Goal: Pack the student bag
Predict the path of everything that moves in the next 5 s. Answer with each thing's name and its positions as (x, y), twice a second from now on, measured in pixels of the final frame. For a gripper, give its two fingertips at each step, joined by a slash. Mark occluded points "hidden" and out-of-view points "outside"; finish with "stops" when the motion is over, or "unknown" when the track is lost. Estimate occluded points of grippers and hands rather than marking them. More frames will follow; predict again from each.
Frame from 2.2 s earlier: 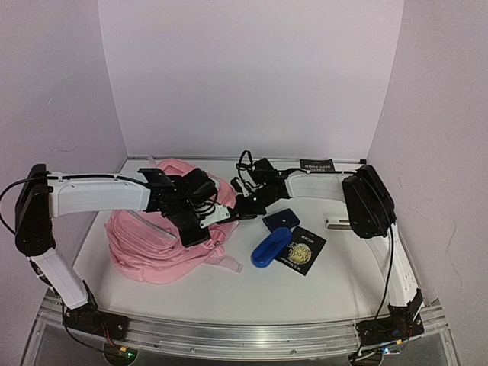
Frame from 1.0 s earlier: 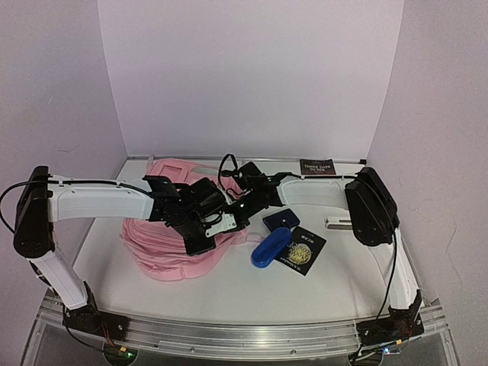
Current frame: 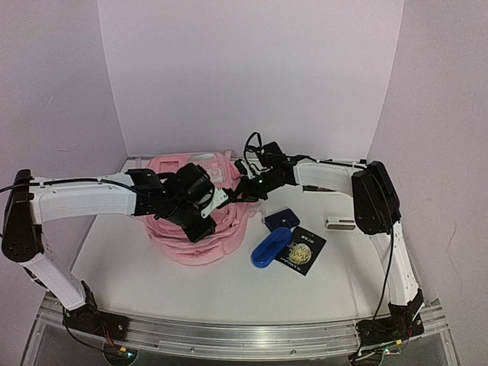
left gripper: (209, 236)/(212, 233) (218, 226)/(223, 224) (220, 223)/(228, 220) (212, 230)/(221, 227) (213, 232)/(218, 230) (203, 237)/(206, 236) (192, 239)/(195, 239) (189, 237)/(192, 236) (189, 234)/(192, 233) (190, 232)/(193, 230) (190, 230)/(192, 228)
right gripper: (230, 199)/(232, 201) (228, 199)/(230, 201) (226, 198)/(228, 201) (226, 199)/(228, 201) (226, 199)/(228, 201) (223, 198)/(225, 201) (225, 181)/(229, 184) (229, 175)/(234, 180) (231, 191)/(235, 194) (234, 206)/(236, 209) (232, 212)/(239, 216)

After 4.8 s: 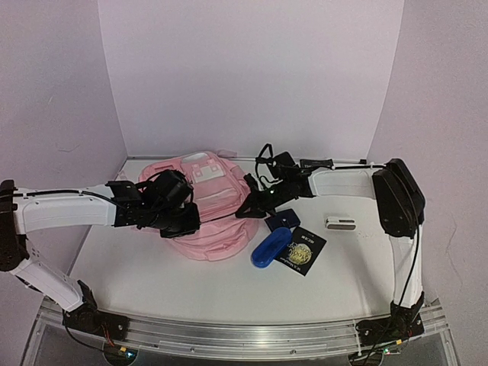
left gripper: (191, 230)/(193, 229) (188, 230)/(191, 228) (190, 230)/(192, 228) (179, 229)/(181, 228) (161, 221)/(164, 220) (151, 215)/(154, 214) (147, 204)/(150, 190) (146, 195)/(150, 177) (147, 193)/(152, 180) (149, 190)/(152, 180) (162, 177)/(164, 171)
right gripper: (235, 214)/(237, 217) (230, 209)/(241, 215) (231, 205)/(238, 211) (237, 205)/(238, 207) (240, 203)/(241, 205) (240, 200)/(241, 202) (260, 176)/(263, 180) (303, 164)/(306, 170) (332, 172)/(334, 178) (332, 178)/(333, 181) (326, 153)/(327, 156)

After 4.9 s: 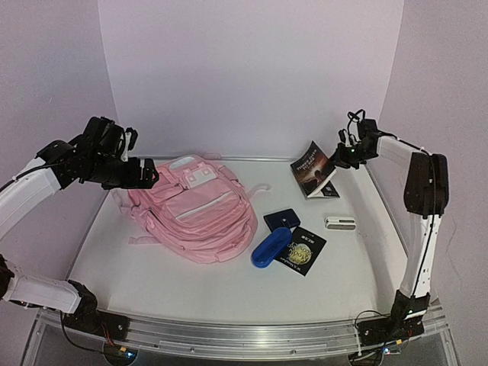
Three Days to See book: (314, 172) (311, 167) (268, 194) (269, 200) (261, 194) (242, 157) (224, 124) (236, 171) (252, 189) (248, 197) (243, 191)
left gripper: (156, 182)/(159, 176) (176, 163)/(178, 159) (220, 185)/(225, 180) (238, 200)/(237, 182) (240, 192)/(239, 187) (221, 154)/(221, 150) (203, 119)/(204, 115) (233, 161)/(234, 157) (251, 181)/(252, 177) (240, 189)/(242, 185) (229, 184)/(231, 179)
right gripper: (329, 159)/(331, 162) (315, 134)/(316, 137) (278, 153)/(281, 156) (274, 170)/(276, 173) (277, 171)/(280, 175) (289, 147)/(291, 152) (299, 125)/(301, 130) (287, 179)/(299, 190) (280, 200)/(292, 213) (255, 203)/(261, 208) (256, 200)/(259, 203)

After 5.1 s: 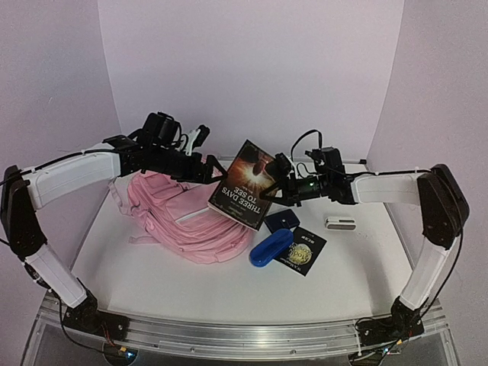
pink backpack: (194, 210) (194, 210) (193, 209) (192, 205) (191, 202) (190, 201) (189, 201) (189, 203) (191, 207) stops
Three Days to See book: (246, 185) (260, 186) (271, 187) (271, 190) (271, 193) (271, 194) stops
left gripper: (224, 179)/(227, 175) (216, 216)/(221, 211) (209, 242)/(216, 236) (208, 238)/(215, 233) (208, 234)/(214, 229) (203, 224)/(209, 219) (198, 218)/(203, 214) (203, 224)/(209, 220) (212, 227)/(218, 223) (216, 229)/(222, 225) (215, 232)/(220, 229)
right gripper: (260, 194)/(262, 197) (275, 195)/(277, 198) (285, 197)/(287, 200) (285, 199)/(287, 202) (285, 201)/(287, 204) stops

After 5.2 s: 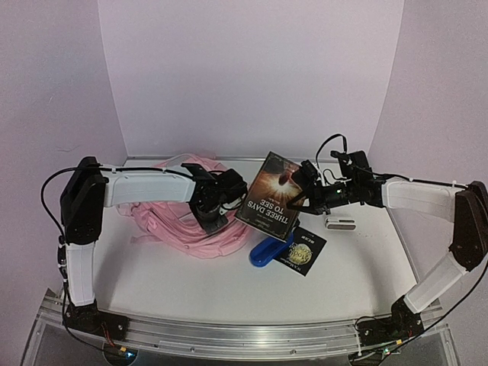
pink backpack: (191, 206) (191, 209) (193, 211) (194, 212) (194, 213) (194, 213) (194, 214) (195, 215) stops
Three Days to See book: (273, 197) (272, 196) (235, 202) (210, 205) (205, 203) (204, 203) (194, 198) (191, 197) hidden hidden hidden
left gripper: (215, 231)/(219, 229) (191, 185)/(194, 182) (195, 181)/(198, 178) (198, 181)/(201, 177) (197, 180)/(199, 177) (197, 180)/(199, 177) (199, 183)/(201, 180) (197, 188)/(200, 184) (213, 207)/(217, 201) (240, 231)/(245, 226) (240, 228)/(244, 223)
right gripper: (287, 204)/(289, 207) (286, 204)/(288, 207) (248, 209)/(251, 212) (223, 208)/(227, 213) (219, 201)/(228, 212) (217, 209)/(228, 221) (204, 204)/(212, 213) (209, 199)/(216, 207) (272, 189)/(276, 194) (314, 236)/(323, 245) (311, 241)/(319, 251)

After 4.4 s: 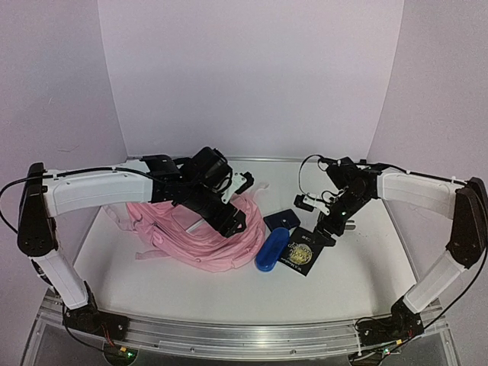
black book with gold emblem: (300, 251) (300, 251) (301, 251) (301, 250) (302, 250) (313, 261) (314, 262) (315, 263) (316, 264) (314, 262) (303, 243)
left gripper: (240, 232)/(246, 226) (240, 228)/(245, 223) (239, 225)/(243, 221) (236, 223)/(239, 219) (233, 222)/(236, 217) (233, 222)/(236, 217) (232, 223)/(235, 218) (231, 222)/(234, 218) (231, 222)/(234, 217) (228, 217)/(231, 213) (227, 217)/(230, 212)
right gripper: (314, 235)/(323, 244) (311, 240)/(320, 250) (308, 244)/(316, 254) (303, 244)/(313, 254) (304, 244)/(314, 254) (312, 250)/(322, 260) (306, 248)/(316, 259) (307, 251)/(318, 261) (309, 254)/(319, 264) (309, 255)/(317, 262) (301, 236)/(305, 241)

